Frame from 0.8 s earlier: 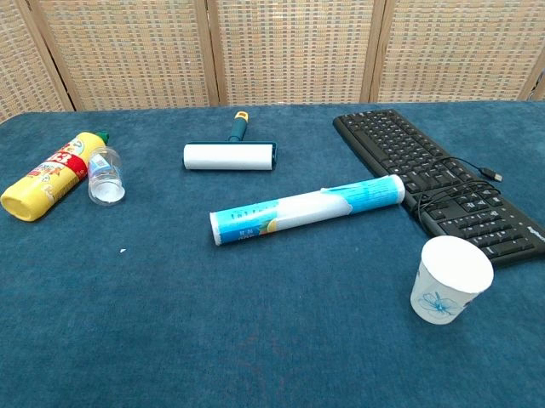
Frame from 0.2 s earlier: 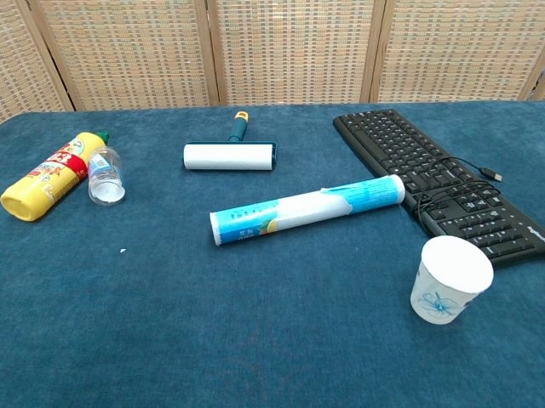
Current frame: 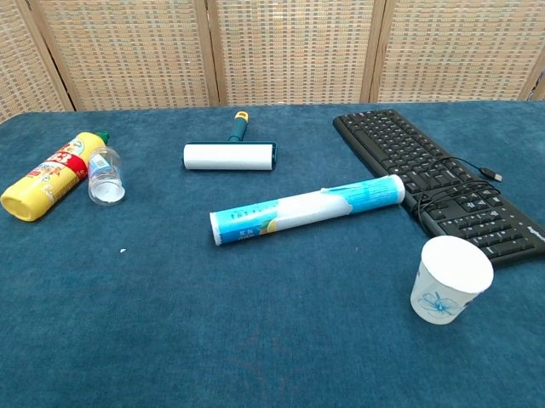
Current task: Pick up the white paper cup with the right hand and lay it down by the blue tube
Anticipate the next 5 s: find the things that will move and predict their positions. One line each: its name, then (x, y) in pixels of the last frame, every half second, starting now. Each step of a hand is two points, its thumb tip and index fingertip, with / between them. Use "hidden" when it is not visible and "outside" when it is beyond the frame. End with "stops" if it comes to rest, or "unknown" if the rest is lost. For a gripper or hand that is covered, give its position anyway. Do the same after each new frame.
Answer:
white paper cup with flower print: (450, 280) (450, 280) (450, 280) (450, 280) (450, 280) (450, 278) (421, 255) (371, 234) (327, 234) (302, 235) (336, 232)
right five-fingered robot hand: outside (543, 280)/(529, 178) (542, 294)/(480, 202) (513, 303)/(443, 218) (487, 310)/(421, 229) (471, 304)/(424, 241) (433, 275)/(404, 222) (381, 252)/(360, 200) (332, 250)/(318, 201) (307, 249)/(298, 202) (347, 244)/(328, 188)

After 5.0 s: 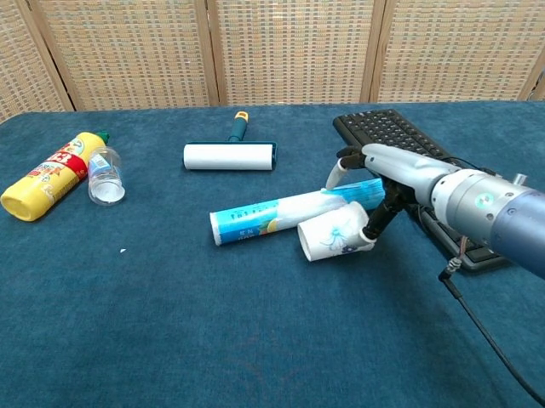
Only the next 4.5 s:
white paper cup with flower print: (336, 232) (337, 232) (337, 231) (337, 231) (338, 231) (342, 233) (335, 223) (333, 223) (347, 233) (363, 235)
right five-fingered robot hand: (347, 244)/(328, 188) (342, 258)/(319, 201) (333, 265)/(308, 207) (323, 267)/(297, 212) (323, 268)/(300, 220) (330, 265)/(312, 224) (313, 243)/(307, 201) (305, 231)/(310, 191) (324, 231)/(330, 189) (347, 229)/(348, 178)

